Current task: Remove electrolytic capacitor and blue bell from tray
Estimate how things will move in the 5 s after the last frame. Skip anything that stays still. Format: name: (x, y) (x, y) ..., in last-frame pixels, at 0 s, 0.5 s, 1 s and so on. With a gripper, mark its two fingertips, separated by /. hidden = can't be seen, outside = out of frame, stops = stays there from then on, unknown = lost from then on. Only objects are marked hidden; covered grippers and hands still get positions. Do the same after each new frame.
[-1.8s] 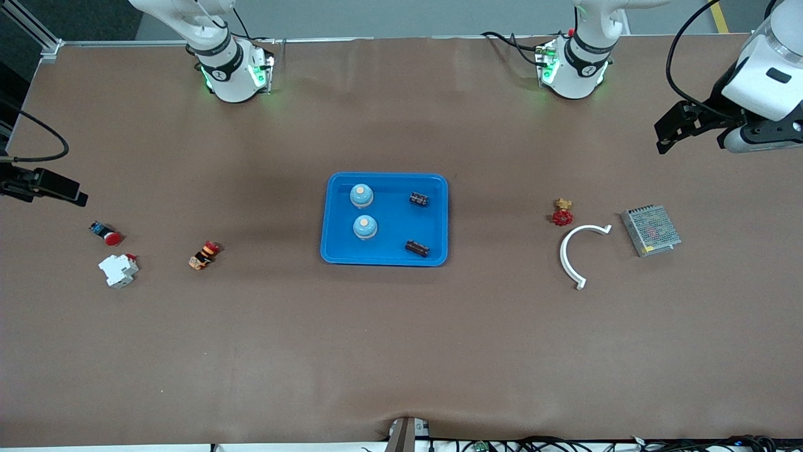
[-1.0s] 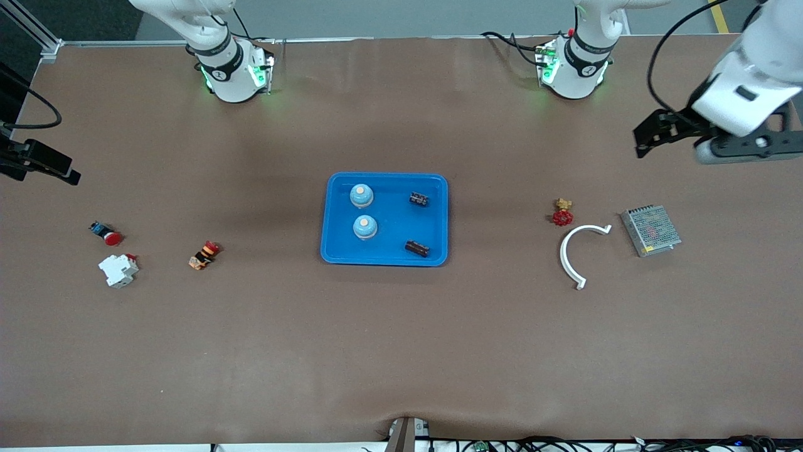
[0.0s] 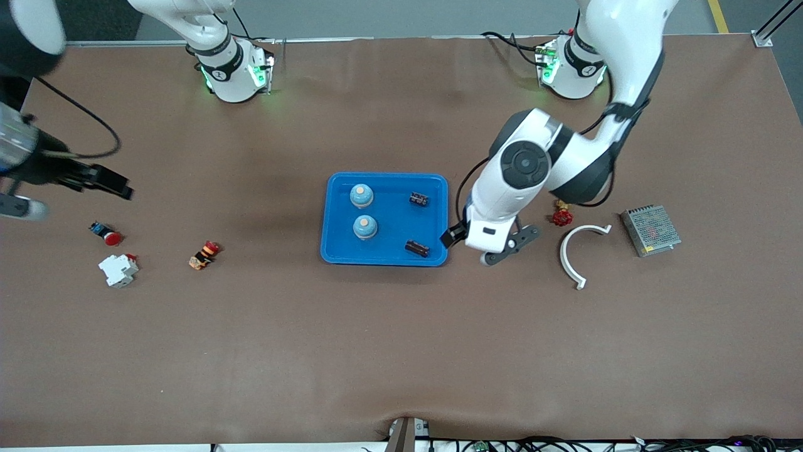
blue bell: (361, 195) (361, 195) (361, 195) (361, 195) (361, 195) (361, 195) (361, 195) (361, 195) (350, 198) (292, 205) (212, 193)
dark brown electrolytic capacitor: (418, 249) (418, 249) (418, 249) (418, 249) hidden hidden hidden hidden hidden hidden (531, 257)
robot's left gripper: (452, 241)/(483, 222) (413, 251)/(437, 231) (407, 249)/(427, 231) (405, 246)/(423, 230) (411, 247)/(420, 239) (424, 251)/(433, 242) (494, 243)/(503, 234) (514, 249)/(522, 241) (525, 254)/(533, 246) (516, 266)/(535, 243) (468, 261)/(484, 232)
robot's right gripper: (86, 188)/(130, 195) (198, 199)/(236, 207) (275, 193)/(310, 199) (310, 193)/(343, 197) (339, 193)/(370, 197) (342, 193)/(372, 197) (347, 194)/(377, 198) (352, 195)/(375, 198) (350, 195)/(372, 198) (279, 209)/(303, 210) (202, 191)/(225, 192)

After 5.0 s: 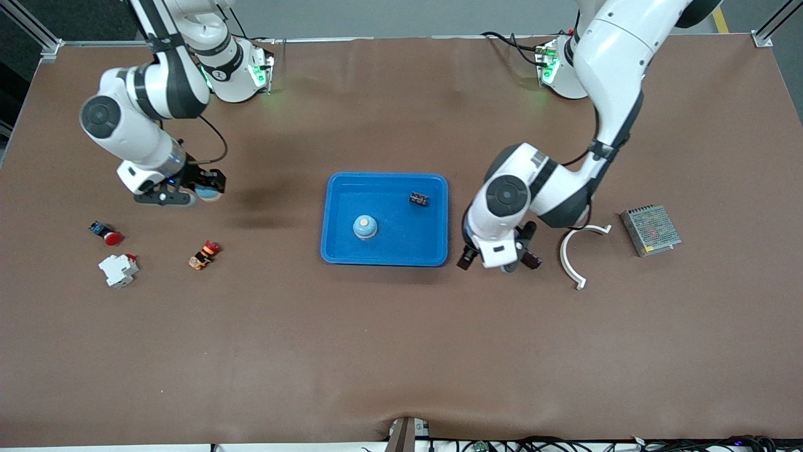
blue bell: (207, 190) (142, 168) (153, 177) (180, 183) (216, 186) (252, 190) (252, 190) (252, 190) (252, 191) (255, 191) (260, 192)
robot's left gripper: (463, 259)/(479, 230) (422, 236)/(437, 207) (399, 226)/(413, 198) (408, 220)/(419, 191) (412, 218)/(423, 191) (413, 216)/(421, 193) (414, 207)/(418, 197) (430, 222)/(436, 211) (518, 246)/(526, 235) (591, 263)/(601, 253) (614, 273)/(623, 265)
robot's right gripper: (197, 188)/(220, 188) (134, 168)/(155, 167) (139, 174)/(160, 175) (184, 187)/(203, 191) (217, 188)/(237, 193) (245, 188)/(263, 194) stops

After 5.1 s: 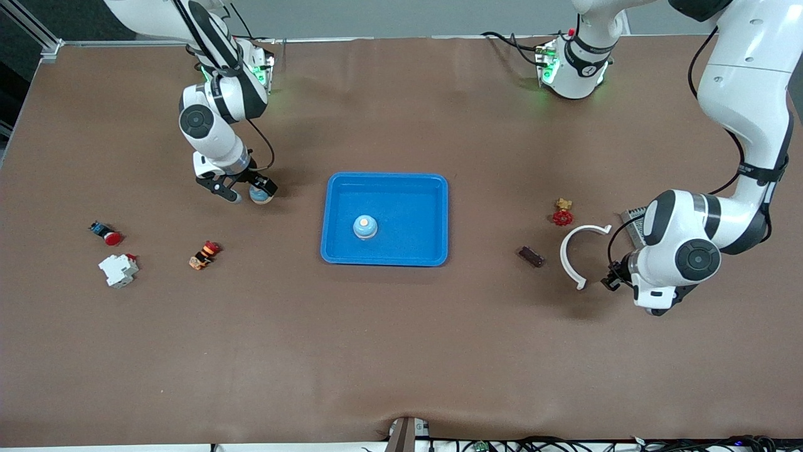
robot's left gripper: (611, 275)/(621, 267) (605, 278)/(617, 268) (611, 291)/(636, 269) (615, 290)/(643, 266) (634, 280)/(671, 259) (662, 273)/(707, 257) (671, 251)/(721, 237) (672, 218)/(725, 205) (686, 178)/(740, 172) (691, 159)/(746, 155) (704, 153)/(759, 149)
robot's right gripper: (242, 187)/(268, 197) (247, 180)/(271, 193) (223, 183)/(252, 188) (220, 183)/(249, 189) (233, 185)/(261, 192) (246, 189)/(273, 196) (248, 189)/(275, 196) (242, 191)/(269, 197) (233, 192)/(260, 198) (219, 171)/(249, 179) (269, 159)/(298, 171)

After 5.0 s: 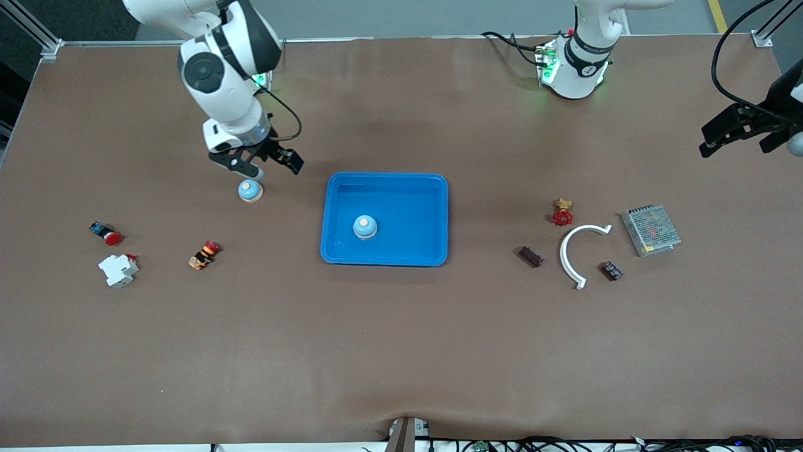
blue bell: (365, 227) (365, 227) (365, 227) (365, 227) (365, 227) (365, 227) (365, 227) (364, 228) (341, 236) (321, 242) (308, 244)
robot's left gripper: (704, 153)/(759, 149) (695, 151)/(750, 148) (693, 151)/(748, 147) (683, 150)/(738, 147) (683, 151)/(737, 148) (680, 157)/(734, 154) (679, 157)/(733, 155) (677, 159)/(732, 156) (676, 162)/(730, 159) (671, 164)/(725, 162) (669, 164)/(723, 162)
robot's right gripper: (267, 160)/(296, 171) (321, 169)/(348, 183) (357, 193)/(384, 210) (355, 217)/(381, 233) (352, 221)/(378, 238) (354, 222)/(376, 236) (356, 224)/(374, 235) (355, 221)/(374, 232) (334, 228)/(355, 239) (311, 240)/(332, 249) (301, 241)/(321, 248)

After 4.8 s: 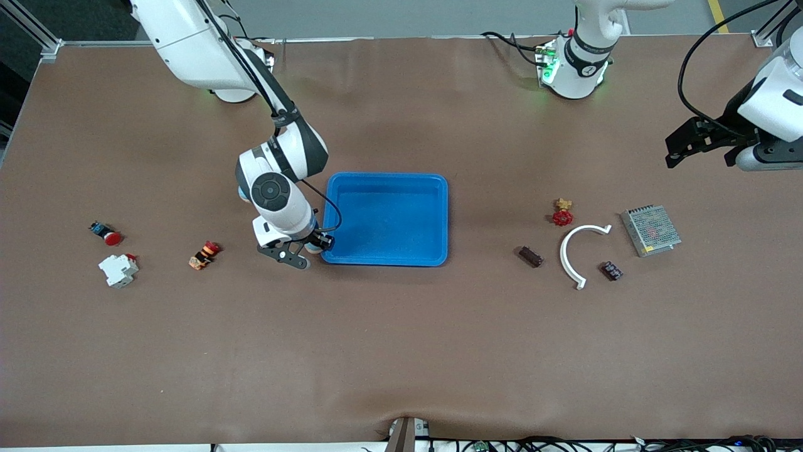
blue bell: (312, 244) (304, 245) (298, 247) (293, 249) (287, 249) stops
robot's right gripper: (305, 240)/(326, 247) (294, 243)/(315, 250) (290, 245)/(310, 252) (283, 248)/(304, 255) (279, 249)/(299, 255) (263, 242)/(293, 251) (251, 231)/(283, 237) (250, 217)/(281, 220) (232, 211)/(262, 212) (232, 203)/(262, 204) (236, 201)/(260, 202)

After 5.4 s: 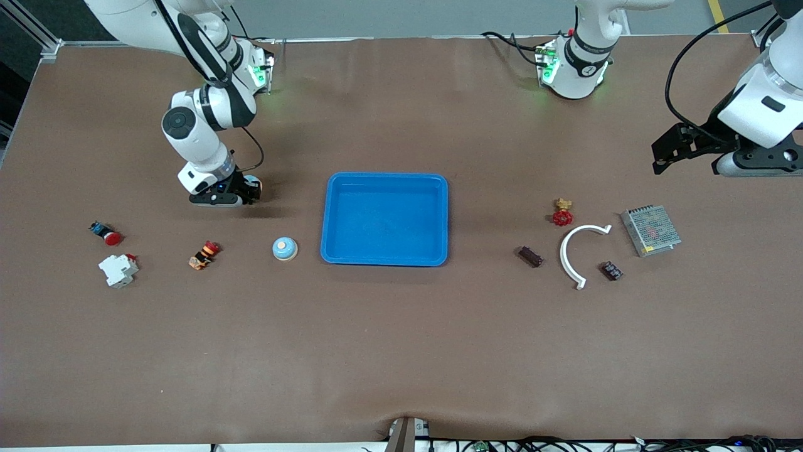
robot's left gripper: (657, 170)/(711, 170) (657, 171)/(711, 171) (657, 171)/(711, 171) (656, 172)/(710, 172) (655, 172)/(709, 172) (655, 172)/(708, 172) (652, 175)/(705, 175) (652, 175)/(705, 175) (652, 175)/(705, 175) (642, 175)/(695, 176) (641, 174)/(694, 176)
robot's right gripper: (245, 202)/(252, 202) (247, 194)/(255, 194) (249, 193)/(256, 193) (249, 193)/(257, 193) (251, 195)/(258, 195) (248, 202)/(256, 202) (240, 207)/(250, 208) (224, 205)/(255, 209) (219, 198)/(252, 201) (220, 183)/(252, 186) (225, 177)/(256, 180)

